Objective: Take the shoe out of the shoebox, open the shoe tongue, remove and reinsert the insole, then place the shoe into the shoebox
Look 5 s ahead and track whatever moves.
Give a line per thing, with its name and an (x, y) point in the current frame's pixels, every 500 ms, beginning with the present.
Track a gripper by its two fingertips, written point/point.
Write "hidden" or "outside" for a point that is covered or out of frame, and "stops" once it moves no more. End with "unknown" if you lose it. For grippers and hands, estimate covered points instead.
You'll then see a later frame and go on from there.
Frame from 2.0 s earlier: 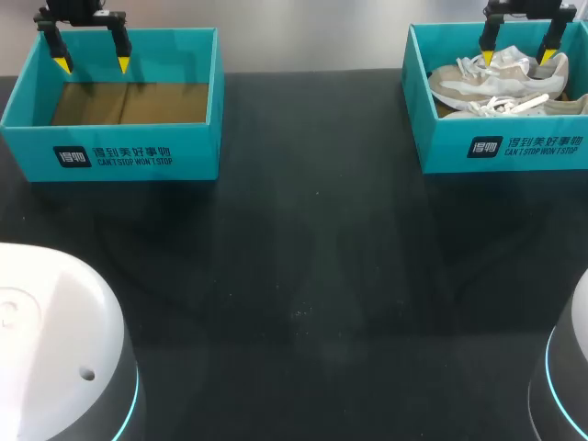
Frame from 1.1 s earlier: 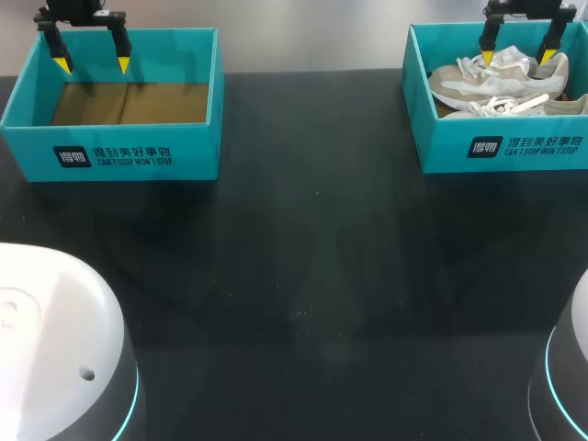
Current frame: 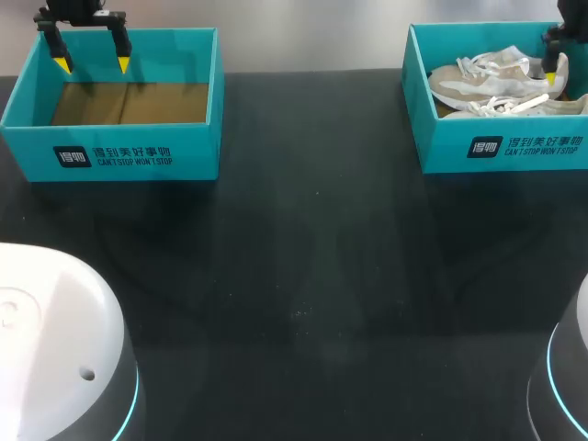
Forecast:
white lace-up sneaker: (517, 116) (517, 116) (517, 116) (517, 116) (517, 116) (517, 116) (516, 115) (515, 108) (519, 92) (527, 74) (533, 31)
robot's right gripper: (552, 78)/outside (566, 87)/outside (563, 98)/outside (567, 103)/outside (567, 111)/outside (566, 118)/outside (568, 124)/outside (578, 120)/(584, 120) outside outside outside

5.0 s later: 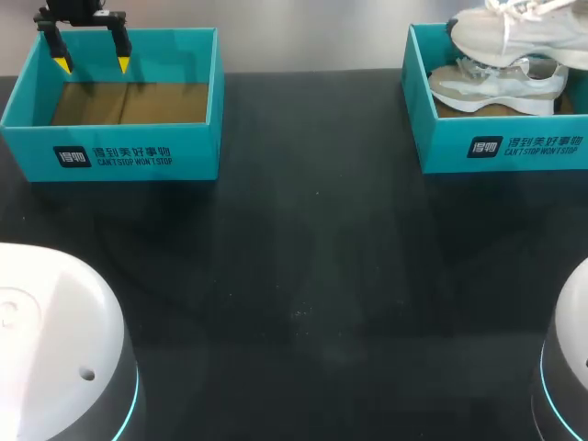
white lace-up sneaker: (533, 31) (521, 13) (478, 41) (470, 54) (438, 112) (380, 193) (337, 246) (313, 272) (298, 289) stops
robot's right gripper: outside outside (565, 41)/(574, 40) (558, 50)/(568, 50) (537, 100)/(546, 98) (474, 186)/(483, 184) (429, 230)/(437, 228) (402, 254)/(410, 252) (382, 277)/(390, 276) (367, 278)/(391, 275) (354, 254)/(407, 248)

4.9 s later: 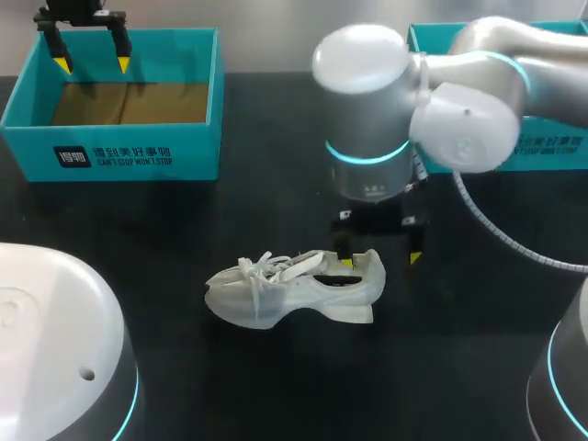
robot's right gripper: (352, 260)/(404, 255) (378, 240)/(432, 227) (406, 237)/(452, 218) (425, 228)/(458, 201) (439, 237)/(466, 208) (464, 254)/(475, 217) (489, 258)/(495, 224) (501, 271)/(498, 235) (481, 280)/(479, 241) (471, 287)/(471, 247) (433, 294)/(431, 248)

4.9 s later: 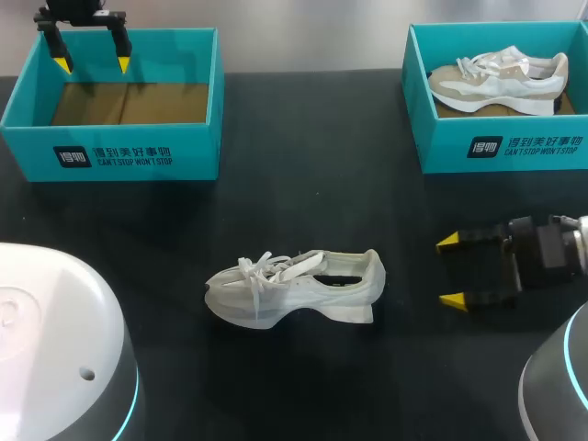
robot's right gripper: (439, 293)/(436, 247) (414, 298)/(410, 251) (391, 303)/(386, 256) (372, 302)/(366, 257) (357, 301)/(350, 258) (349, 304)/(342, 261) (342, 305)/(336, 263) (340, 302)/(335, 267) (341, 306)/(334, 267) stops

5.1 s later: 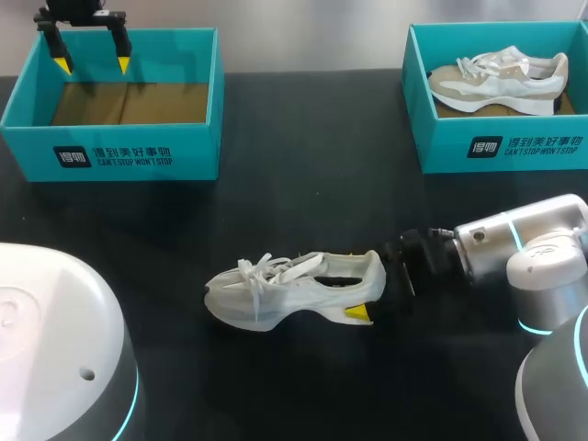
robot's left gripper: (71, 63)/(120, 62) (99, 99)/(149, 97) (123, 123)/(176, 121) (157, 164)/(212, 161) (227, 220)/(283, 217) (236, 231)/(292, 227) (273, 246)/(329, 244) (292, 254)/(343, 257) (292, 261)/(337, 269) (284, 266)/(327, 275) (289, 263)/(312, 268)

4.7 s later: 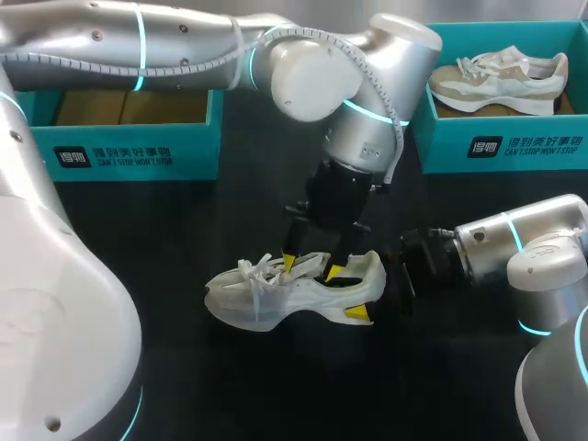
robot's left gripper: (286, 265)/(322, 272) (290, 265)/(310, 269) (286, 268)/(297, 270) (283, 269)/(285, 270) (253, 288)/(255, 287) (230, 287)/(242, 283) (227, 274)/(262, 266) (241, 251)/(276, 255) (254, 246)/(276, 254) (264, 249)/(269, 251) (239, 264)/(241, 264)

